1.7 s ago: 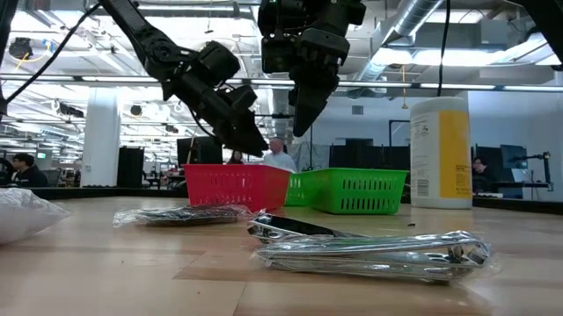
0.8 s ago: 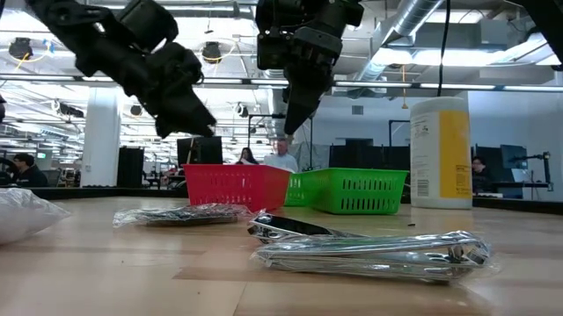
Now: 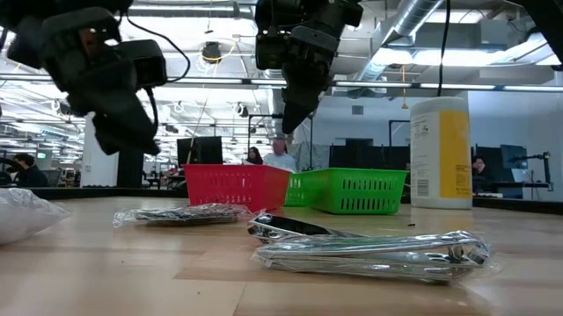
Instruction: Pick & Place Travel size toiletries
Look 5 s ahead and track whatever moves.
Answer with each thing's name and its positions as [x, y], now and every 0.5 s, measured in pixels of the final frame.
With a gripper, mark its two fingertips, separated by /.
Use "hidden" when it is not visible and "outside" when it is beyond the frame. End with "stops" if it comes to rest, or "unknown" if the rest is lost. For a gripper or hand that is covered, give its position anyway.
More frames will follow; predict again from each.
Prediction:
plastic-wrapped nail clipper: [184, 215] [184, 215] [187, 215] [192, 216] [196, 216] [190, 216] [185, 217] [185, 217] [185, 217] [189, 217] [212, 215]
robot's left gripper: [158, 152]/[154, 136] [143, 200]/[141, 191] [145, 219]/[142, 211] [140, 220]/[135, 213] [132, 237]/[126, 236] [134, 235]/[134, 235] [141, 192]/[140, 190] [149, 185]/[147, 181] [157, 174]/[156, 168] stops
robot's right gripper: [285, 127]/[285, 133] [284, 126]/[283, 132] [278, 124]/[277, 130] [277, 123]/[276, 130] [277, 123]/[276, 130] [276, 123]/[276, 130] [273, 78]/[264, 94] [266, 106]/[256, 116] [241, 174]/[233, 175] [236, 196]/[224, 193] [257, 217]/[247, 210]

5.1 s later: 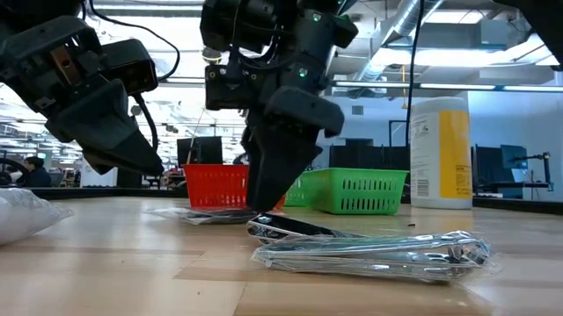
plastic-wrapped nail clipper: [216, 215] [216, 216] [216, 216] [216, 216] [216, 216] [201, 216] [209, 212] [205, 166] [214, 136] [244, 128] [263, 129]
robot's right gripper: [259, 212]/[251, 207] [280, 201]/[272, 198] [282, 213]/[276, 209] [276, 212]/[274, 206] [278, 212]/[276, 208] [274, 238]/[272, 231] [266, 237]/[267, 233] [282, 216]/[282, 216] [278, 122]/[278, 122] [284, 118]/[284, 118] [294, 135]/[294, 135]

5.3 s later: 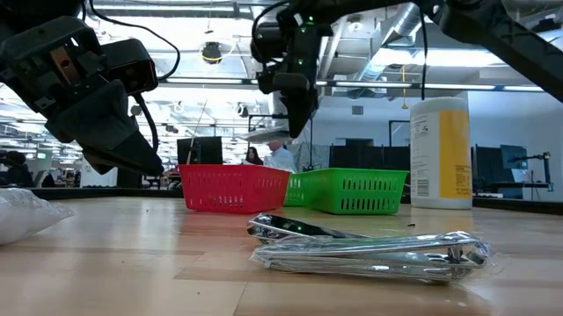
plastic-wrapped nail clipper: [269, 134] [274, 138] [283, 158] [285, 162] [286, 166] [287, 169] hidden hidden hidden hidden hidden
robot's right gripper: [294, 139]/[294, 139] [295, 142]/[295, 142] [299, 159]/[299, 159] [300, 161]/[300, 161] [302, 171]/[303, 171] [304, 174]/[311, 175] [296, 148]/[303, 156] [273, 83]/[272, 96] [303, 40]/[302, 47] [347, 68]/[345, 78] [336, 134]/[333, 144]

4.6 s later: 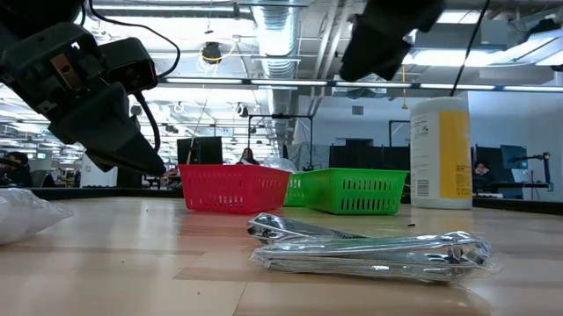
bare silver nail clipper: [311, 233] [311, 233] [311, 233] [311, 233] [304, 235] [297, 236] [310, 234] [292, 167] [307, 99] [309, 100] [303, 116]
robot's left gripper: [161, 173]/[159, 168] [164, 168]/[162, 163] [169, 159]/[168, 153] [171, 155]/[170, 149] [172, 154]/[170, 148] [171, 154]/[170, 147] [171, 154]/[170, 147] [172, 154]/[170, 147] [172, 152]/[171, 146] [180, 144]/[179, 138] [187, 142]/[186, 136]
robot's right gripper: [347, 66]/[344, 77] [332, 146]/[329, 156] [322, 182]/[319, 191] [309, 200]/[306, 211] [279, 242]/[280, 248] [284, 273]/[285, 272] [295, 269]/[295, 268] [290, 158]/[289, 161] [303, 72]/[303, 76] [305, 91]/[305, 92] [295, 101]/[295, 102]

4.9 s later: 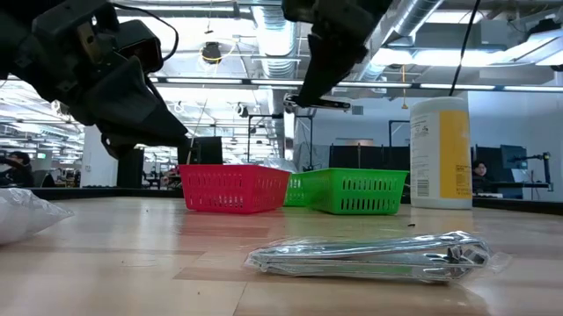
bare silver nail clipper: [306, 114] [289, 125] [272, 136] [262, 142] hidden hidden hidden hidden hidden hidden hidden
robot's left gripper: [184, 143]/[183, 137] [202, 146]/[203, 143] [202, 148]/[203, 146] [202, 150]/[202, 147] [202, 149]/[202, 147] [202, 149]/[202, 147] [202, 150]/[202, 147] [199, 150]/[199, 147] [204, 134]/[204, 128] stops
robot's right gripper: [299, 106]/[300, 107] [272, 90]/[273, 92] [248, 116]/[250, 117] [255, 139]/[256, 139] [243, 144]/[248, 146] [245, 133]/[250, 135] [256, 113]/[256, 120] [316, 65]/[306, 86] [459, 31]/[422, 68] [496, 144]/[463, 162] [500, 162]/[445, 192]

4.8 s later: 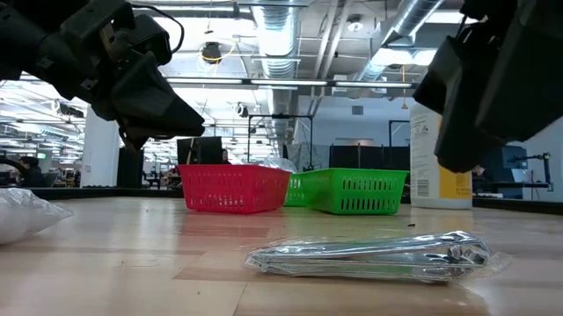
plastic-wrapped nail clipper: [375, 258] [365, 261] [355, 265] [345, 268] [327, 257] [362, 250] [327, 107] [287, 34] hidden hidden hidden
robot's left gripper: [201, 132]/[201, 126] [201, 132]/[201, 126] [201, 132]/[201, 126] [201, 132]/[201, 126] [201, 132]/[201, 126] [201, 131]/[201, 126] [207, 119]/[206, 113] [221, 53]/[218, 44] [223, 40]/[218, 27] outside outside
robot's right gripper: [500, 139]/[457, 167] [479, 213]/[424, 230] [495, 230]/[437, 239] outside outside [439, 268]/[425, 260] [366, 122]/[361, 123] [312, 43]/[312, 46] outside outside outside

